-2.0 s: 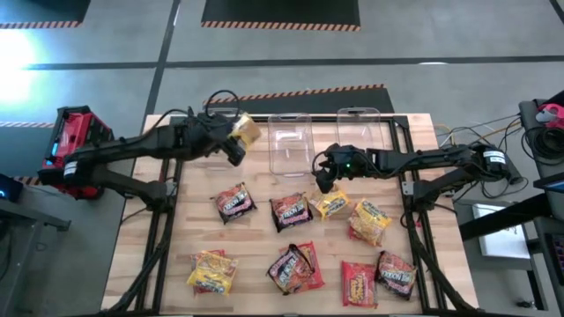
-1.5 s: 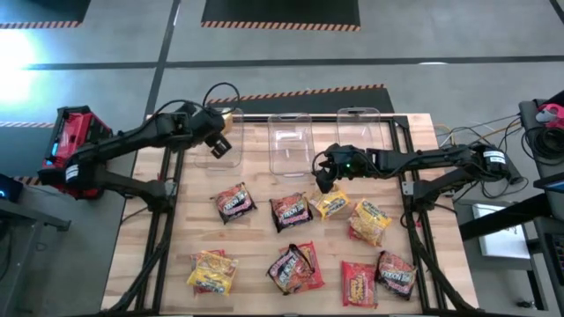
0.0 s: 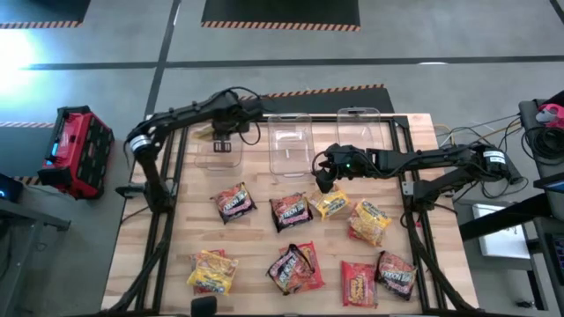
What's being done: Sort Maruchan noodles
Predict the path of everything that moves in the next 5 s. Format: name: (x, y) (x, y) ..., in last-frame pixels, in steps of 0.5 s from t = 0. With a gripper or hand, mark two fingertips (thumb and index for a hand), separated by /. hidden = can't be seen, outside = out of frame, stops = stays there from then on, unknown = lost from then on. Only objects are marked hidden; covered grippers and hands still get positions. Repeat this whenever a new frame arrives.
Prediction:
gloved human hand: outside outside outside outside outside (200, 308)/(189, 292) (204, 305)/(193, 289) (207, 302)/(197, 287) stops
robot's left gripper: (217, 127)/(217, 133) (221, 129)/(221, 134) (224, 133)/(223, 139) (231, 129)/(231, 137) (224, 122)/(224, 130) (218, 119)/(219, 126) (221, 117)/(221, 123) (225, 120)/(224, 126) (223, 117)/(224, 123) (223, 122)/(222, 128) (226, 123)/(226, 129)

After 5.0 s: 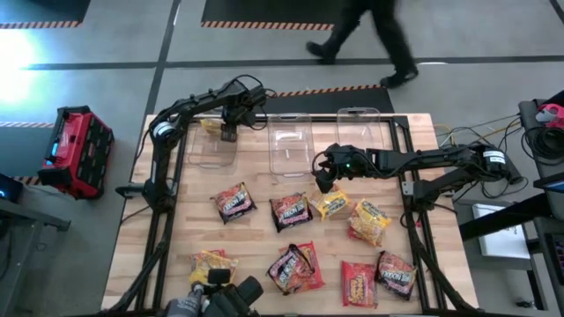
yellow noodle packet: (216, 126) (218, 126) (220, 125) (220, 122) (219, 135) (218, 145) stops
gloved human hand: (208, 300)/(199, 286) (209, 293)/(201, 278) (209, 283)/(203, 269) (208, 272)/(204, 256) (203, 295)/(197, 281) (198, 313)/(190, 301) outside outside outside outside outside
robot's left gripper: (226, 123)/(226, 129) (225, 121)/(224, 129) (231, 111)/(227, 118) (230, 103)/(226, 110) (235, 96)/(236, 105) (231, 126)/(234, 134) (213, 145)/(217, 152) (210, 154)/(214, 161) (213, 149)/(217, 156) (215, 150)/(220, 157) (218, 149)/(222, 156)

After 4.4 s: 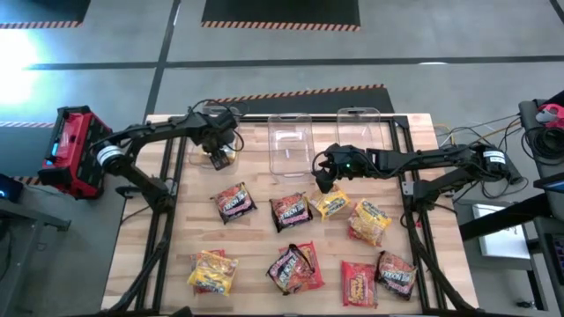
yellow noodle packet: (212, 272) (212, 272) (212, 272) (212, 272) (212, 272) (212, 272) (212, 272) (213, 271) (218, 267) (225, 261) (225, 260)
red noodle packet: (209, 271) (209, 271) (209, 271) (209, 271) (209, 271) (209, 271) (209, 271) hidden hidden (218, 259) (218, 259)
robot's left gripper: (215, 149)/(219, 157) (218, 151)/(222, 158) (215, 146)/(220, 153) (220, 149)/(225, 157) (239, 191)/(243, 200) (222, 234)/(229, 243) (206, 257)/(214, 272) (209, 274)/(215, 290) (221, 261)/(231, 276) (205, 265)/(220, 274) (202, 260)/(219, 265)

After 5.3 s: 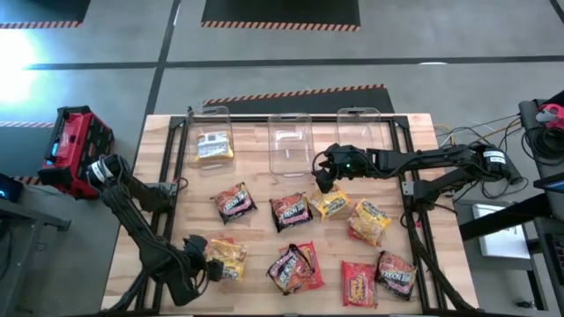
yellow noodle packet: (226, 260) (227, 260) (231, 256) (233, 257) (239, 259) (243, 260) (243, 260) (244, 259) (248, 257) (254, 254) (261, 249)
red noodle packet: (218, 259) (218, 259) (224, 255) (226, 256) (228, 256) (228, 255) (228, 255) (228, 255) (231, 254) stops
robot's left gripper: (204, 265)/(221, 269) (210, 264)/(224, 268) (215, 259)/(224, 261) (218, 261)/(219, 262) (220, 256)/(221, 256) (222, 265)/(223, 265) (218, 273)/(223, 275) (223, 266)/(230, 268) (233, 264)/(239, 265) (239, 254)/(244, 256) (246, 252)/(250, 254)

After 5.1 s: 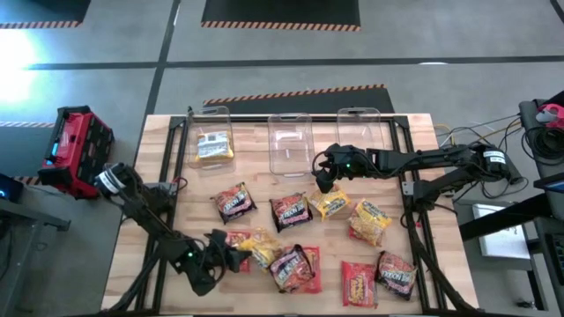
yellow noodle packet: (262, 248) (264, 245) (263, 242) (259, 239) (259, 239) (260, 240) (263, 238) (268, 236) (270, 233) (270, 229) (270, 227)
robot's left gripper: (247, 251)/(252, 253) (251, 246)/(253, 247) (251, 241)/(251, 241) (250, 236)/(250, 236) (251, 237)/(251, 237) (251, 236)/(251, 236) (254, 236)/(254, 236) (256, 234)/(256, 234) (261, 229)/(261, 229) (266, 226)/(266, 226) (269, 222)/(269, 222)
robot's right gripper: (312, 172)/(318, 165) (312, 172)/(318, 165) (312, 173)/(318, 165) (311, 172)/(317, 164) (306, 167)/(312, 159) (304, 177)/(309, 169) (301, 213)/(301, 202) (287, 223)/(283, 208) (279, 225)/(272, 212) (278, 225)/(271, 211) (280, 229)/(274, 217)

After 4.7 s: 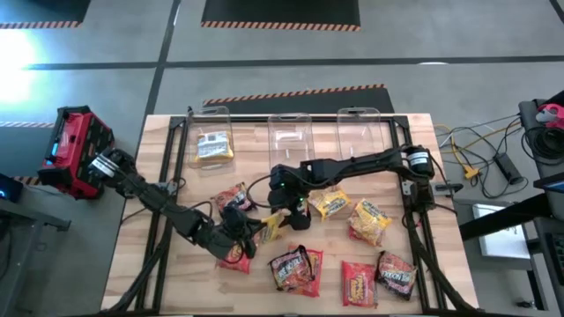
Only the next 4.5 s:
yellow noodle packet: (270, 227) (270, 227) (270, 227) (272, 224) (274, 222) (271, 221) (267, 220) (266, 218) (264, 201) (245, 157)
robot's left gripper: (267, 223)/(267, 223) (269, 222)/(269, 222) (269, 222)/(269, 222) (268, 223)/(271, 232) (262, 214)/(267, 226) (262, 215)/(267, 227) (262, 216)/(267, 228) (264, 217)/(266, 222) (263, 208)/(266, 214) (241, 156)/(245, 160)
robot's right gripper: (279, 226)/(273, 213) (280, 230)/(275, 219) (279, 227)/(276, 222) (281, 227)/(278, 221) (280, 223)/(278, 217) (280, 222)/(278, 217) (272, 220)/(269, 214) (271, 224)/(267, 214) (288, 205)/(284, 190) (295, 203)/(292, 189)

